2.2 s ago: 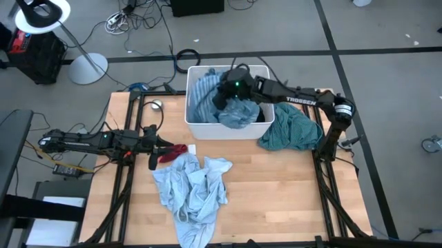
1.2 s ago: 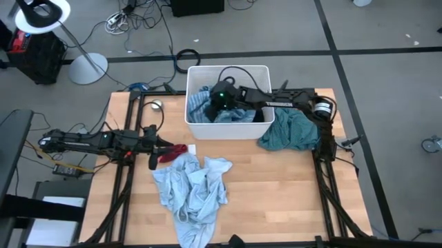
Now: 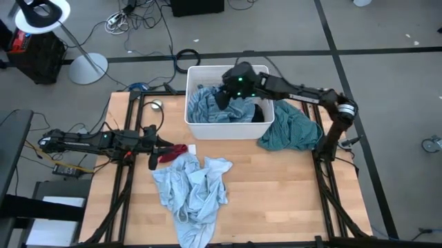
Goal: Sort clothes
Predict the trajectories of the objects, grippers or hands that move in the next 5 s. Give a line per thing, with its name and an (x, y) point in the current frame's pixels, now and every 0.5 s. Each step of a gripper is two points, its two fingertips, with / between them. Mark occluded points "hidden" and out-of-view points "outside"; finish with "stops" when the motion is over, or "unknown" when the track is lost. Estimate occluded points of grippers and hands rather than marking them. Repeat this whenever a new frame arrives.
red sock: (174, 153) (174, 153) (174, 153) (174, 153) (174, 153) (177, 151) (181, 150) (189, 146) (202, 134) (219, 107) (235, 79)
robot's left gripper: (173, 145)/(174, 150) (173, 146)/(174, 151) (173, 150)/(173, 155) (172, 149)/(173, 153) (176, 148)/(177, 152) (178, 150)/(180, 153) (183, 151)/(183, 151) (191, 145)/(191, 145) (196, 137)/(196, 137) (216, 106)/(216, 106) (233, 77)/(233, 77)
robot's right gripper: (213, 95)/(219, 89) (228, 106)/(232, 98) (250, 138)/(254, 130) (254, 157)/(258, 149) (257, 170)/(259, 161) (257, 170)/(259, 162) (257, 170)/(260, 161) (259, 168)/(261, 159) (263, 165)/(265, 156) (268, 164)/(270, 155) (268, 164)/(270, 155)

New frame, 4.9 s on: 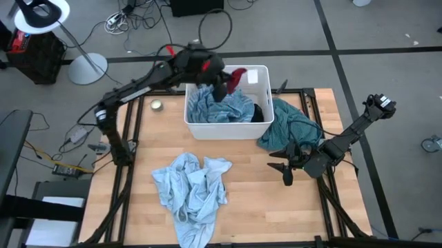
light blue shirt: (193, 195) (193, 195) (193, 195) (193, 195) (193, 195) (193, 195) (193, 195) (193, 195) (193, 195) (195, 194) (204, 183)
robot's left gripper: (232, 79)/(232, 79) (229, 76)/(231, 79) (215, 90)/(217, 94) (199, 114)/(200, 119) (195, 141)/(196, 147) (195, 159)/(195, 165) (195, 170)/(196, 177) (192, 178)/(192, 184) (194, 177)/(194, 177) (205, 168)/(205, 168) (213, 143)/(213, 143)

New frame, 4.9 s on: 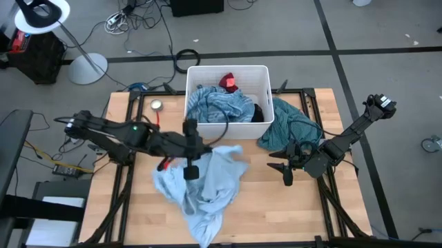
light blue shirt: (202, 189) (212, 160) (215, 116) (215, 95) (222, 112) (221, 115) (221, 119) (220, 123) stops
robot's left gripper: (213, 149)/(213, 149) (209, 106)/(209, 106) (197, 50)/(197, 50) (199, 11)/(199, 11) (227, 47)/(227, 47) (219, 89)/(219, 89) (222, 99)/(224, 102) (221, 97)/(222, 103) (212, 99)/(213, 106) (199, 129)/(199, 136) (182, 143)/(183, 148)
robot's right gripper: (267, 164)/(269, 156) (267, 164)/(269, 155) (267, 164)/(269, 155) (267, 163)/(269, 154) (267, 163)/(269, 154) (266, 163)/(269, 154) (266, 163)/(269, 154) (266, 163)/(269, 154) (266, 162)/(268, 153) (263, 162)/(265, 153) (248, 157)/(249, 154)

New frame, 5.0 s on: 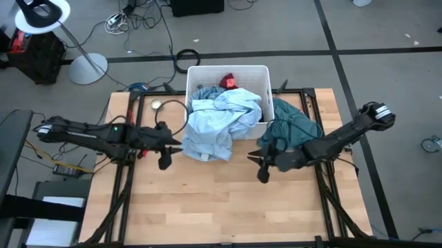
light blue shirt: (220, 123) (220, 123) (220, 123) (220, 123) (225, 123) (225, 126) (226, 125) (229, 121) stops
robot's left gripper: (182, 143)/(183, 148) (179, 142)/(179, 143) (183, 142)/(183, 142) (198, 149)/(198, 149) (211, 149)/(211, 149) (214, 152)/(214, 152) (222, 125)/(222, 125) (211, 85)/(211, 85) (204, 102)/(204, 102) (185, 117)/(185, 117) (178, 142)/(178, 142)
robot's right gripper: (248, 157)/(249, 154) (243, 158)/(243, 158) (236, 154)/(236, 154) (229, 152)/(229, 152) (215, 149)/(215, 149) (216, 144)/(216, 144) (229, 118)/(229, 118) (247, 88)/(247, 88) (262, 100)/(262, 100) (259, 120)/(262, 115) (253, 151)/(255, 144)

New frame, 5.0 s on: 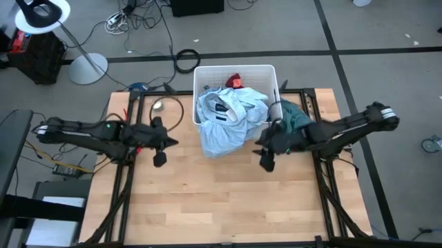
light blue shirt: (229, 119) (228, 119) (227, 117) (227, 114) (228, 110) (232, 107) (234, 107) (233, 110) (233, 108) stops
robot's left gripper: (178, 142)/(178, 142) (181, 154)/(181, 154) stops
robot's right gripper: (253, 151)/(255, 144) (235, 153)/(239, 144) (211, 144)/(217, 134) (206, 127)/(206, 126) (232, 71)/(232, 71) (258, 50)/(258, 50) (248, 89)/(248, 89) (236, 103)/(236, 102) (235, 98)/(239, 94) (245, 92)/(253, 86) (252, 124)/(257, 116)

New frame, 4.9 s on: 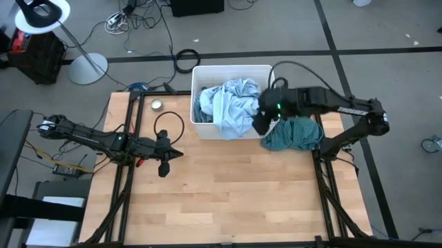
robot's right gripper: (252, 117)/(257, 110) (259, 140)/(261, 138) (251, 140)/(251, 140) (238, 134)/(238, 134) (231, 116)/(231, 116) (241, 65)/(241, 65) (236, 97)/(236, 97) (226, 105)/(227, 105) (230, 97)/(234, 93) (257, 91)/(262, 87) (296, 105)/(303, 102)

